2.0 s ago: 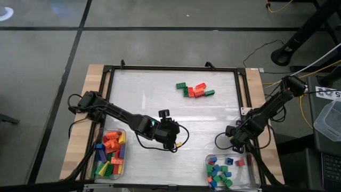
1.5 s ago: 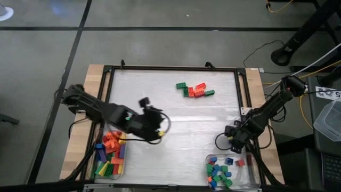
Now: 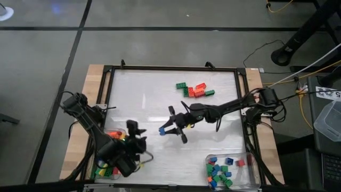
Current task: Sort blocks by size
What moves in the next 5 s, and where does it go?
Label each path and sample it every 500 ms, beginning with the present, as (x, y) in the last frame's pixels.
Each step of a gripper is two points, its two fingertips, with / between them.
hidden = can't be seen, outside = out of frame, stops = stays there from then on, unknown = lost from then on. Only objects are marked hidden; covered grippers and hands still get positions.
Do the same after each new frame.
small blue block: (162, 131) (160, 128) (158, 125) (157, 122) (157, 118) (156, 117) (156, 117) (156, 118) (156, 118) (156, 118) hidden
robot's left gripper: (146, 129)/(146, 136) (153, 126)/(153, 131) (154, 121)/(155, 126) (156, 118)/(157, 123) (158, 114)/(158, 119) (160, 112)/(161, 120) (160, 113)/(161, 121) (159, 112)/(160, 120) (159, 113)/(160, 118) (158, 113)/(158, 118) (152, 114)/(153, 119)
robot's right gripper: (162, 133)/(160, 130) (157, 132)/(156, 128) (155, 126)/(155, 123) (155, 122)/(155, 119) (154, 118)/(155, 115) (154, 116)/(155, 112) (154, 117)/(155, 113) (155, 118)/(155, 115) (155, 118)/(155, 115) (155, 118)/(155, 114) (154, 122)/(156, 114)

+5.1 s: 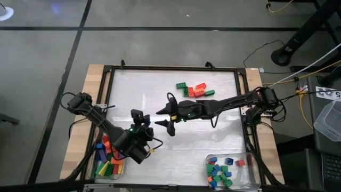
robot's left gripper: (150, 116)/(150, 120) (125, 142)/(126, 148) (120, 145)/(122, 154) (135, 132)/(137, 141) (143, 126)/(144, 134) (144, 111)/(145, 118) (144, 100)/(144, 106) (144, 96)/(145, 101) (140, 107)/(140, 113) (131, 123)/(133, 128) (123, 138)/(125, 143)
robot's right gripper: (155, 122)/(156, 113) (171, 123)/(172, 114) (186, 123)/(187, 115) (210, 130)/(211, 121) (219, 134)/(223, 126) (210, 110)/(212, 102) (211, 98)/(212, 91) (211, 95)/(211, 88) stops

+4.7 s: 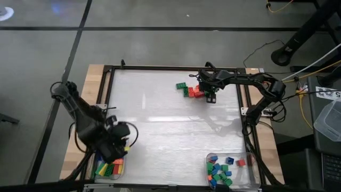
robot's left gripper: (127, 132)/(129, 137) (120, 139)/(122, 144) (121, 139)/(123, 144) (123, 142)/(125, 147) (123, 144)/(123, 144) (123, 144)/(123, 144) (122, 143)/(122, 143) (117, 144)/(119, 148) (121, 148)/(123, 154) (121, 142)/(123, 148) (121, 142)/(123, 148)
robot's right gripper: (209, 95)/(210, 88) (209, 95)/(210, 88) (209, 95)/(210, 88) (210, 96)/(211, 89) (210, 96)/(211, 89) (207, 92)/(208, 85) (194, 95)/(195, 88) (190, 107)/(190, 99) stops

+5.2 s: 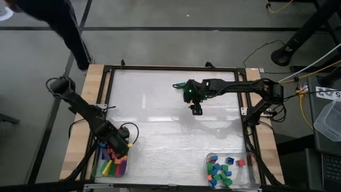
small blue block: hidden hidden hidden hidden hidden hidden (129, 142) (142, 127) (153, 117) (156, 119) (156, 118)
robot's left gripper: (119, 145)/(122, 150) (122, 143)/(126, 147) (123, 143)/(128, 146) (122, 143)/(127, 144) (122, 148)/(126, 150) (123, 148)/(125, 149) (128, 138)/(130, 138) (144, 112)/(145, 113) (151, 115)/(152, 116) (154, 117)/(154, 119) (154, 116)/(154, 118)
robot's right gripper: (189, 108)/(188, 100) (189, 108)/(188, 100) (189, 108)/(189, 100) (189, 108)/(189, 100) (189, 108)/(189, 100) (189, 107)/(188, 100) (176, 113)/(175, 105) (158, 119)/(157, 108) (154, 121)/(153, 110) (156, 124)/(153, 114) (156, 125)/(153, 116)

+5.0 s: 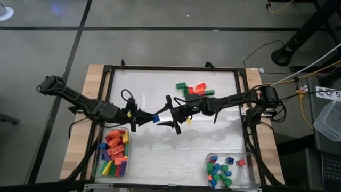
small blue block: (156, 118) (161, 119) (178, 124) (206, 153) (218, 166) (221, 162) (222, 160) stops
robot's left gripper: (154, 116)/(154, 118) (154, 115)/(154, 119) (156, 111)/(156, 117) (169, 103)/(172, 108) (174, 103)/(176, 108) (177, 95)/(180, 100) (176, 97)/(178, 103) stops
robot's right gripper: (156, 125)/(153, 116) (156, 124)/(154, 118) (177, 125)/(175, 119) (207, 157)/(205, 152) (220, 172)/(218, 164) (203, 144)/(203, 136) (209, 105)/(210, 98) (209, 96)/(211, 90) (208, 93)/(209, 88) (209, 91)/(209, 89) (210, 93)/(210, 91)

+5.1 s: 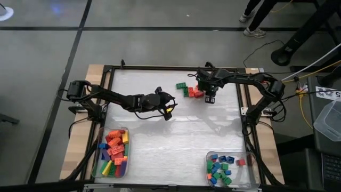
long green block: (208, 93) (196, 100) (175, 111) (174, 112) (172, 112) (169, 113) (168, 113) (166, 113) hidden hidden (121, 139)
robot's left gripper: (176, 99)/(178, 104) (171, 100)/(173, 106) (168, 108)/(169, 113) (168, 111)/(169, 118) (168, 112)/(169, 118) (169, 111)/(170, 117) (169, 112)/(169, 115) (168, 113)/(169, 116) (149, 121)/(148, 125) (117, 135)/(118, 138) (116, 135)/(118, 140)
robot's right gripper: (209, 93)/(209, 92) (196, 101)/(196, 99) (176, 112)/(175, 110) (173, 116)/(172, 113) (173, 113)/(173, 110) (168, 115)/(168, 112) (168, 115)/(168, 112) (167, 116)/(166, 111) (177, 104)/(177, 96) (192, 97)/(194, 89) (194, 98)/(195, 91)

